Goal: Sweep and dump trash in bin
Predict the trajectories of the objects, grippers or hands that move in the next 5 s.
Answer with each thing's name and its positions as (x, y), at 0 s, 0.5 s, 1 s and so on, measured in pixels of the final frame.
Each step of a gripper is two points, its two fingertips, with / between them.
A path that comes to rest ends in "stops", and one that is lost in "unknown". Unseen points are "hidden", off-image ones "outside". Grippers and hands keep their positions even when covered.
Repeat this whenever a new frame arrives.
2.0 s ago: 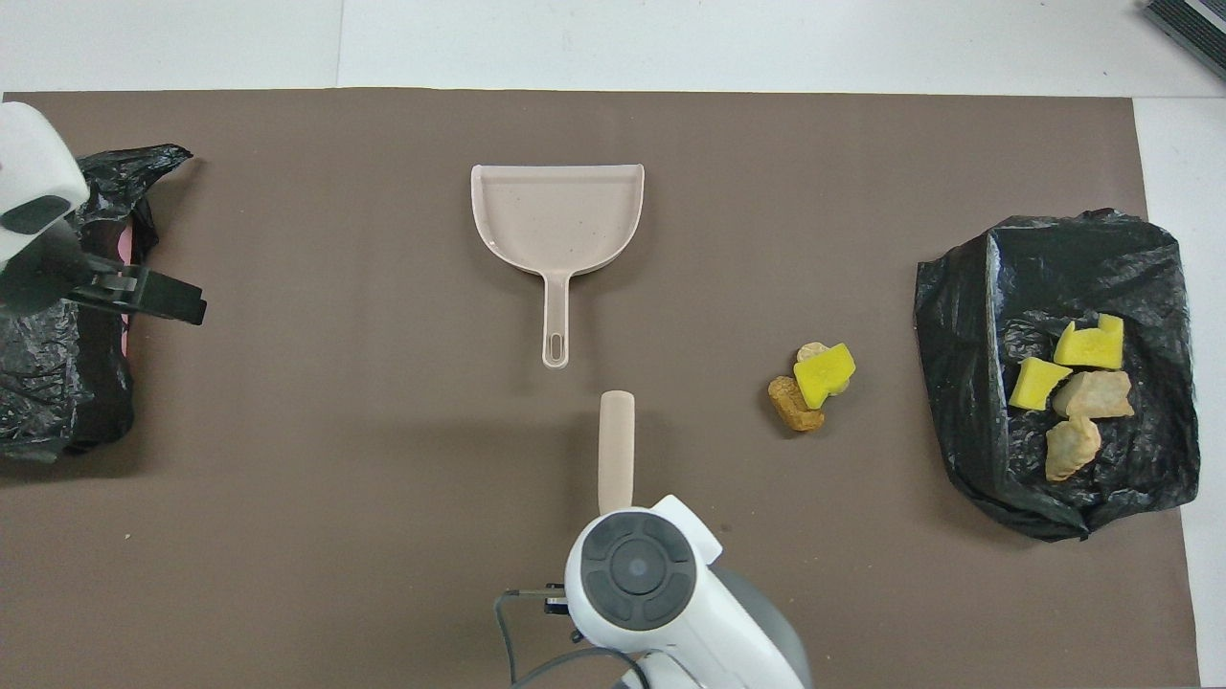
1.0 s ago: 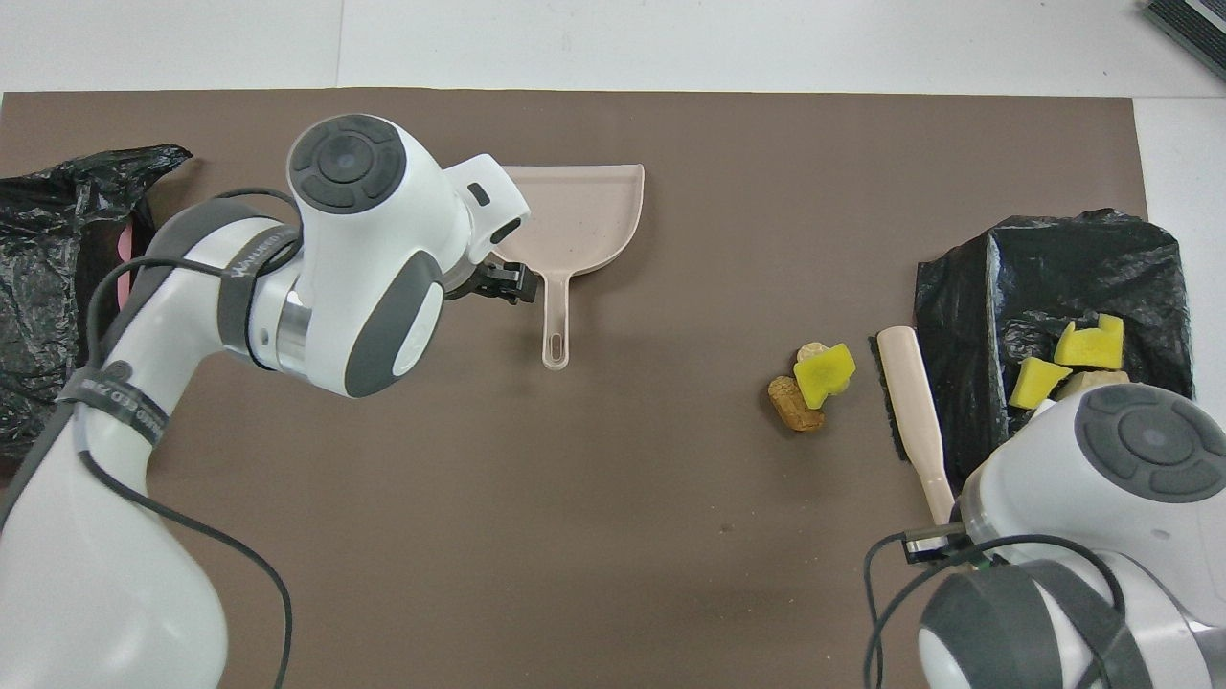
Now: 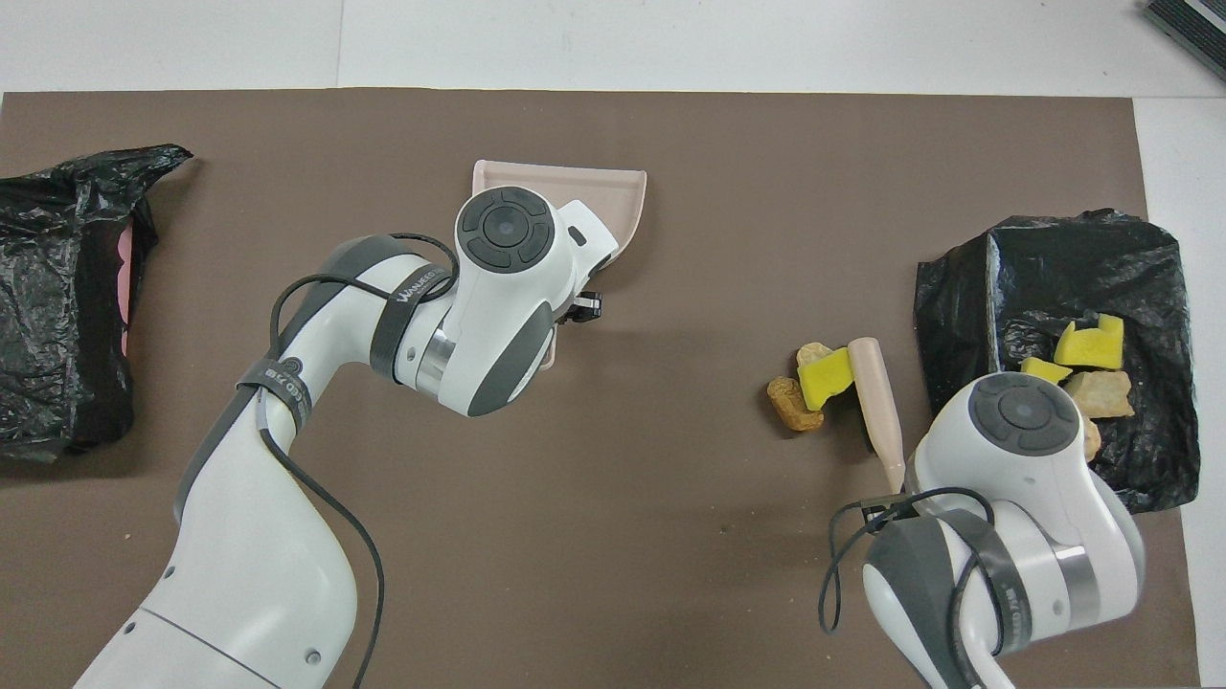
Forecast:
beige dustpan: (556, 237) (537, 209) (549, 273) (563, 325) (572, 345) (591, 371) (601, 382) (597, 371) (587, 363) stops
beige hand brush: (889, 448) (862, 452) (893, 449) (907, 452) (900, 460) (857, 467) (728, 483) (689, 470) (731, 447) (710, 442) (664, 437)
yellow sponge piece: (826, 377) (799, 385) (804, 382) (806, 381) (806, 381) (787, 385) (728, 376) (687, 368) (675, 364) (647, 370) (619, 377)
brown nugget: (793, 404) (782, 408) (782, 408) (782, 408) (782, 408) (766, 413) (674, 433) (603, 397) (583, 358) (574, 358) (566, 369)
pale tan food piece: (814, 364) (799, 367) (800, 366) (801, 366) (801, 366) (782, 369) (699, 356) (649, 339) (639, 334) (621, 329) (601, 324)
robot's left gripper: (554, 310)/(531, 308) (513, 295)/(490, 287) (473, 331)/(456, 314) (462, 357)/(458, 334) (492, 389)/(491, 365) (505, 404)/(502, 380) (506, 405)/(503, 381) (505, 392)/(502, 369) (481, 380)/(479, 356) (490, 384)/(488, 361) (491, 384)/(489, 361)
robot's right gripper: (914, 530)/(892, 533) (894, 536)/(872, 539) (926, 544)/(902, 547) (947, 547)/(924, 550) (920, 550)/(897, 553) (834, 562)/(813, 564) (691, 591)/(670, 591) (671, 573)/(648, 573) (795, 517)/(772, 522) (756, 516)/(737, 523) (686, 527)/(665, 533)

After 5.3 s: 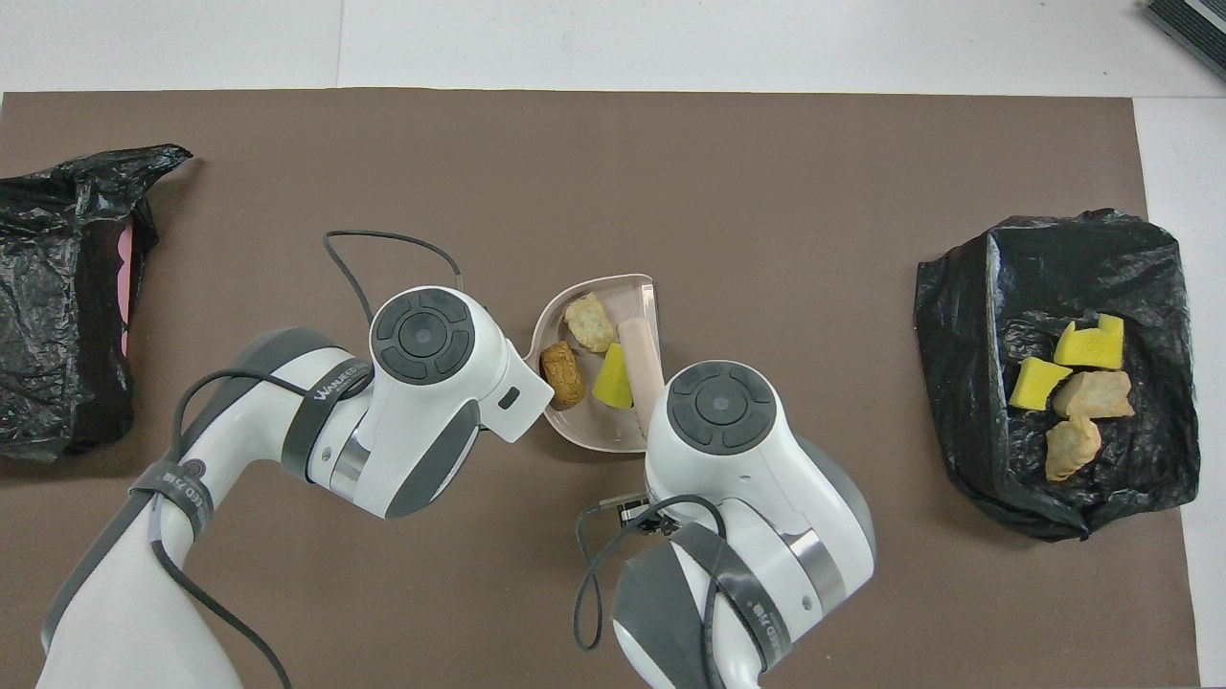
beige dustpan: (586, 364) (562, 341) (544, 328) (422, 273) (276, 254) (126, 281) (0, 307) (0, 304) hidden hidden hidden
beige hand brush: (653, 429) (682, 480) (684, 515) (649, 565) (637, 593) stops
yellow sponge piece: (615, 377) (597, 354) (581, 341) (460, 290) (318, 272) (157, 298) (11, 326) (0, 329) hidden (2, 329) (2, 329)
brown nugget: (561, 375) (536, 353) (518, 339) (394, 285) (252, 269) hidden hidden hidden hidden (23, 274) (23, 274)
pale tan food piece: (590, 322) (560, 299) (541, 286) (419, 228) (278, 208) hidden hidden hidden hidden (59, 249) (59, 249)
robot's left gripper: (491, 383)/(489, 360) (465, 364)/(464, 341) (388, 314)/(389, 290) (252, 266)/(253, 240) (85, 288)/(85, 262) outside outside outside outside outside outside
robot's right gripper: (711, 512)/(689, 516) (736, 557)/(711, 558) (688, 673)/(662, 675) (647, 687)/(623, 687) outside outside outside (668, 662)/(598, 665) (710, 526)/(634, 518) (751, 455)/(672, 445) (833, 401)/(746, 398)

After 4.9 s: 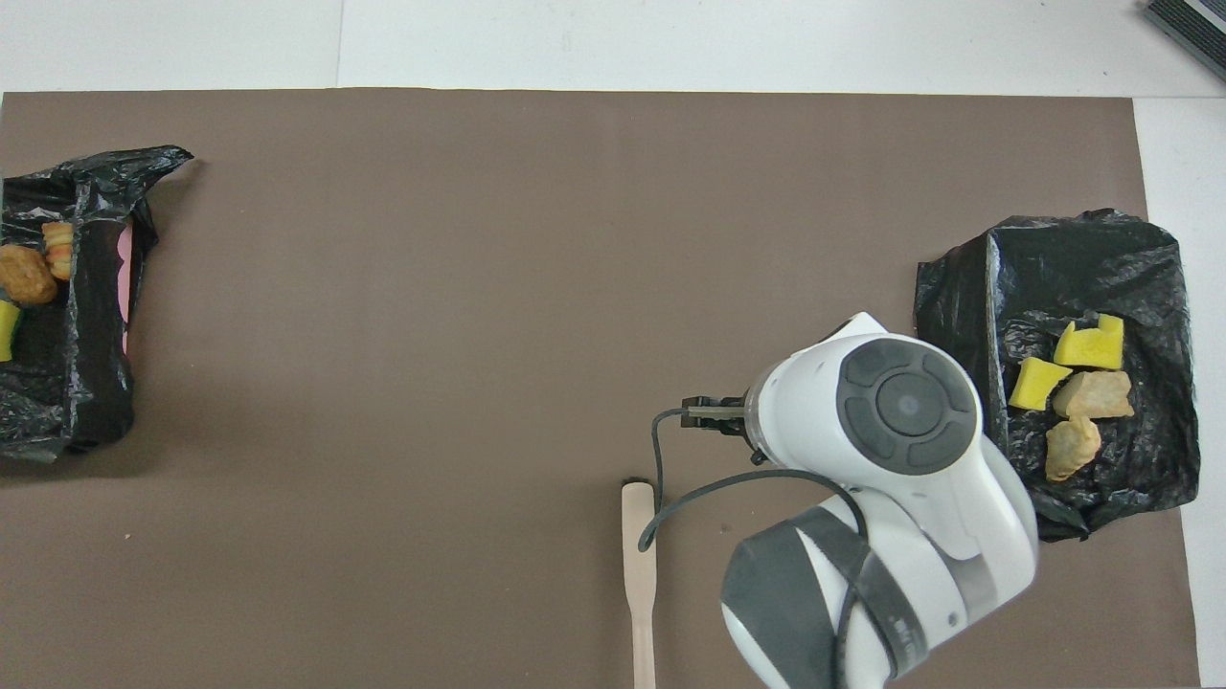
beige dustpan: hidden (29, 241) (135, 219) (268, 230) (449, 270) (559, 291) (639, 331) stops
robot's left gripper: outside outside (39, 252)/(29, 224) (229, 308)/(210, 286) (430, 363)/(406, 348) (596, 397)/(571, 391) (641, 422)/(615, 417) (584, 348)/(509, 346) (431, 293)/(351, 282) (243, 285)/(149, 278) (124, 320)/(18, 321)
robot's right gripper: (812, 411)/(727, 406) (971, 364)/(878, 366) (1138, 354)/(1035, 350) (1222, 366)/(1111, 356) outside/(1121, 359) outside/(1119, 360) outside/(1135, 353) stops

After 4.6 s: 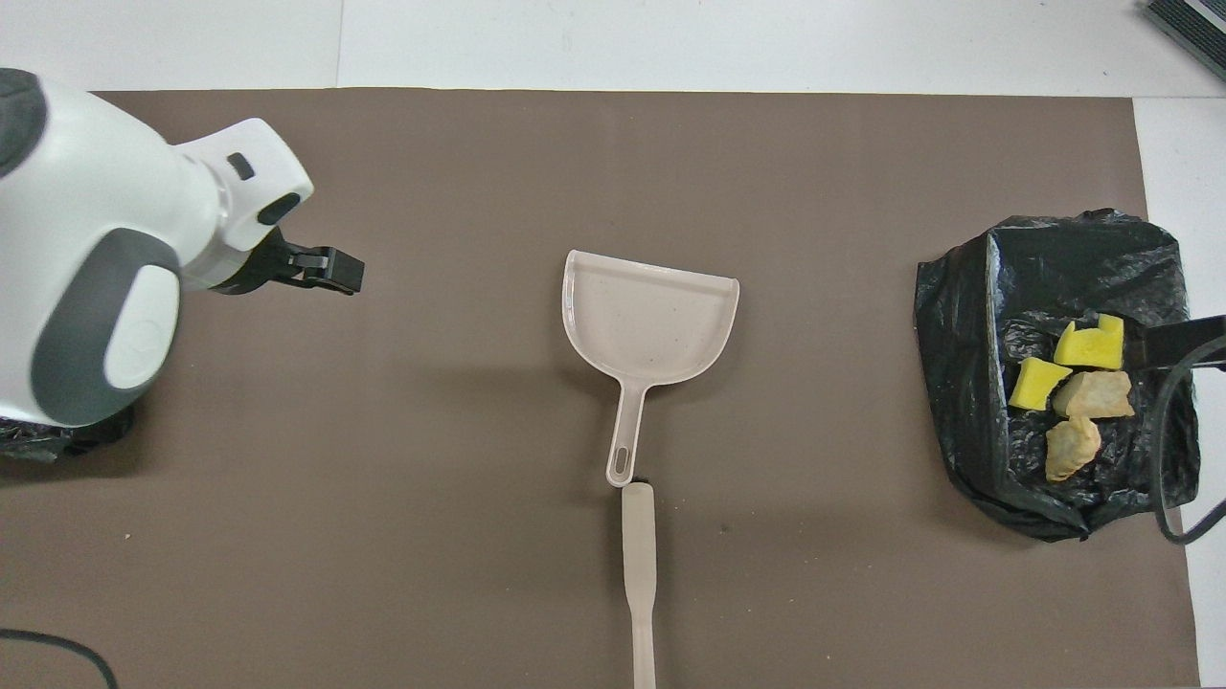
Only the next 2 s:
robot's left gripper: (194, 289)/(98, 286) (113, 331)/(5, 332) (111, 339)/(3, 339) (102, 355)/outside (106, 355)/outside

